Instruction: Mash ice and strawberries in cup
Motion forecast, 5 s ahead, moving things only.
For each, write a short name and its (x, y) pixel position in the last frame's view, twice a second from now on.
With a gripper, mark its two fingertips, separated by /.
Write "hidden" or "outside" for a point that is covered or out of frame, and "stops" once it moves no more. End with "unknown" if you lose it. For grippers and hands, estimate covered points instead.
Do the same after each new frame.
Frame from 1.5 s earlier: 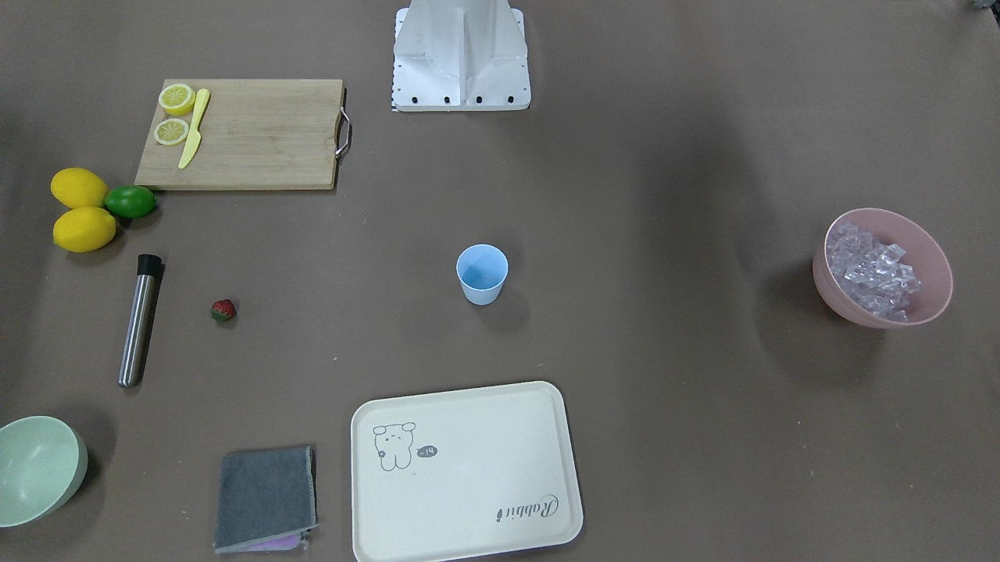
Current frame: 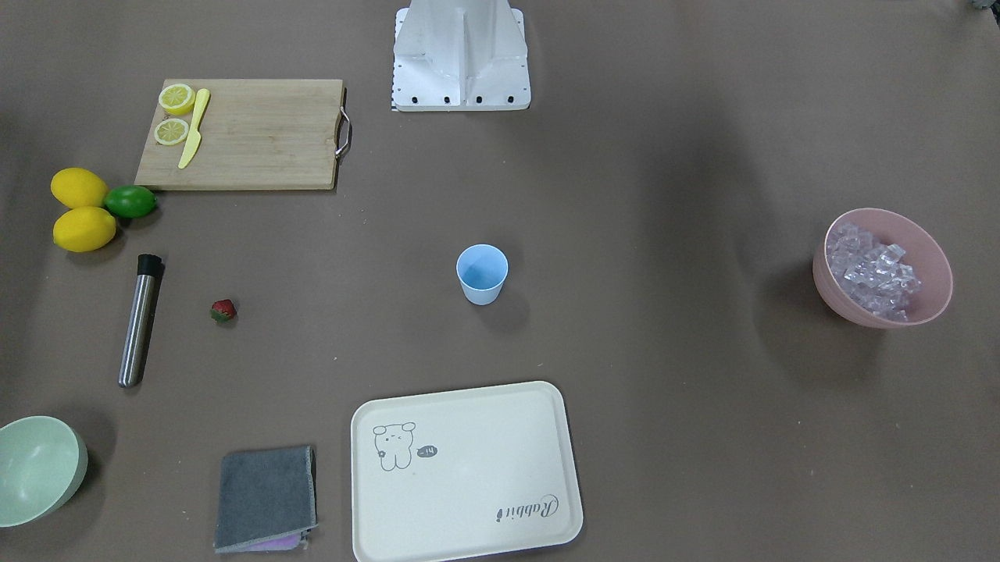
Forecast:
robot's left gripper: outside outside outside outside outside outside outside outside/(985, 213) (983, 222)/(929, 224) (956, 230)/(901, 232) (944, 238)/(890, 239)

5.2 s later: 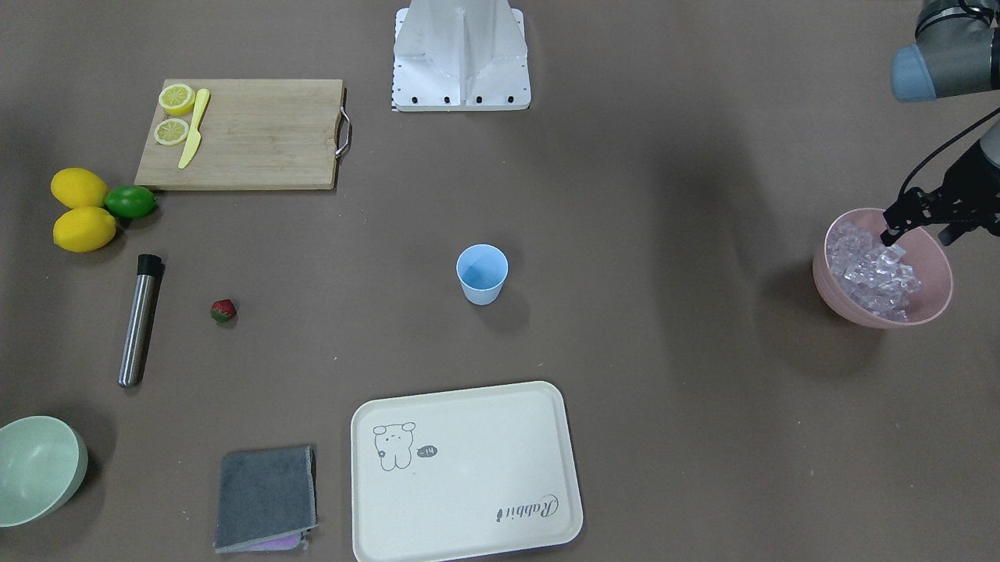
clear ice cube: (892, 254) (892, 254) (892, 254) (892, 254) (893, 254) (894, 255) (895, 256) (891, 258) (878, 264) (865, 269) (709, 259)
robot's left gripper: (939, 243)/(885, 243) (930, 248)/(876, 247) (924, 254)/(874, 253) (912, 258)/(878, 257) (912, 258)/(878, 257) (909, 259)/(879, 258) (897, 260)/(883, 259) (903, 260)/(890, 259) (942, 248)/(928, 247) (885, 271)/(872, 270) (673, 272)/(659, 271)

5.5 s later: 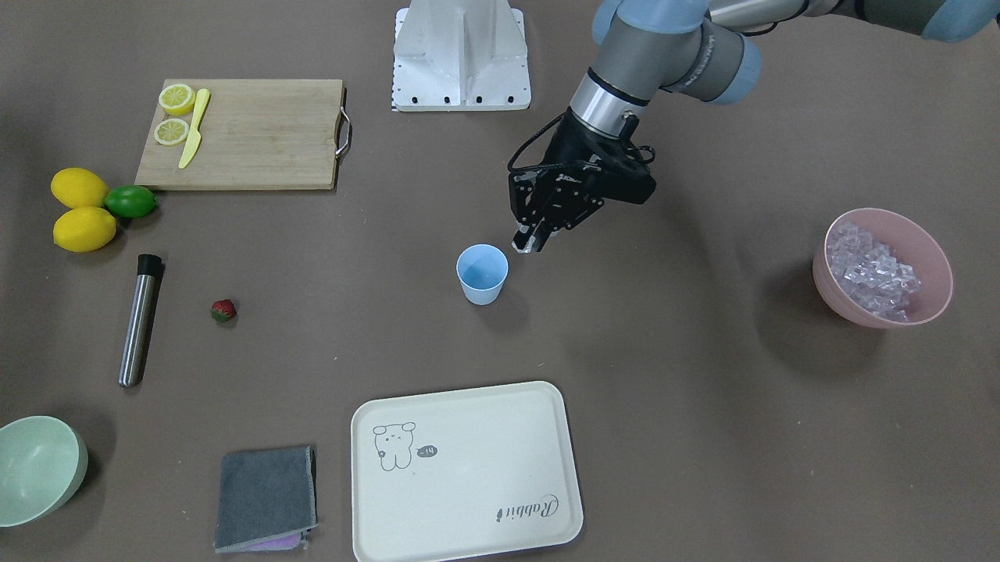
clear ice cube: (527, 245) (507, 252) (498, 261) (490, 270) (483, 278) stops
robot's left gripper: (532, 249)/(519, 247) (510, 257)/(497, 255) (495, 265)/(482, 263) (508, 268)/(472, 265) (537, 269)/(482, 267) (663, 258)/(605, 269) (802, 244)/(742, 259) (931, 243)/(871, 251) outside/(975, 262) (994, 236)/(977, 275) (968, 251)/(954, 294)

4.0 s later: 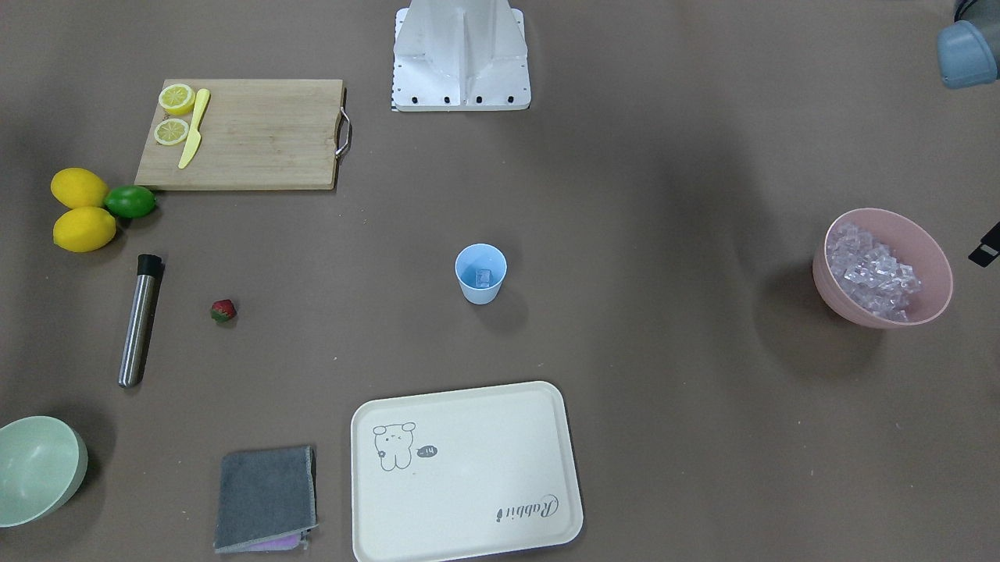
clear ice cube: (903, 275) (903, 275) (903, 275) (903, 275) (903, 275) (903, 275) (901, 275) (890, 275) (795, 278) (700, 281) (617, 277)
robot's left gripper: outside/(975, 262) (994, 236)/(977, 275) (967, 251)/(954, 294) (936, 249)/(926, 289) (925, 254)/(915, 294) (912, 259)/(901, 297) (900, 276)/(897, 291) (903, 271)/(901, 282) (929, 269)/(928, 279) (787, 303)/(778, 310) (586, 262)/(571, 262)

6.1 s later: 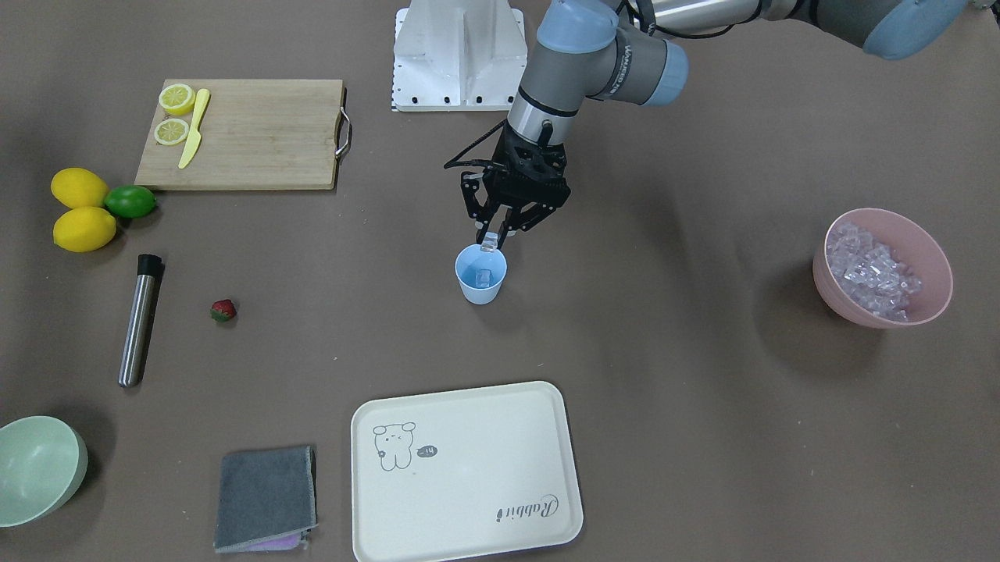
clear ice cube: (489, 242) (485, 253) (483, 269) stops
robot's left gripper: (494, 245)/(479, 242) (487, 259)/(472, 255) (486, 266)/(470, 262) (504, 263)/(451, 248) (588, 259)/(528, 249) (768, 241)/(708, 239) (915, 223)/(852, 212) (933, 249)/(875, 237) (930, 263)/(876, 252) (919, 267)/(868, 256) (903, 271)/(854, 259)

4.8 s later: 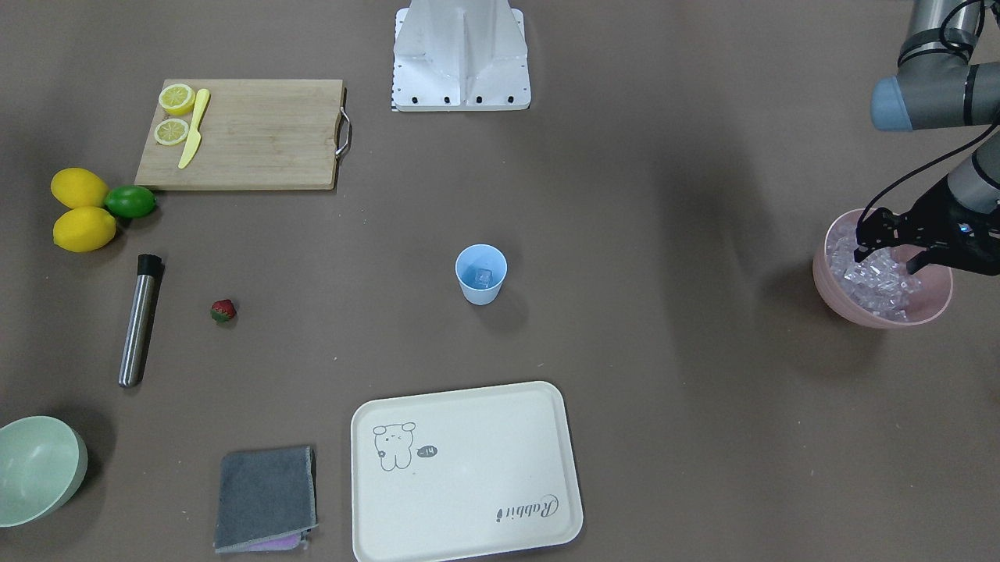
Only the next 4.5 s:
clear ice cube: (881, 267) (881, 267) (887, 267) (905, 266) (923, 265) (840, 262) (740, 258) (641, 251) (543, 237) (489, 229)
robot's left gripper: (906, 270)/(857, 259) (903, 272)/(854, 259) (902, 272)/(855, 259) (889, 268)/(869, 262) (921, 268)/(901, 263) (947, 280)/(925, 274) (824, 272)/(803, 266) (609, 250)/(589, 242) (515, 237)/(496, 230) (497, 239)/(478, 232)

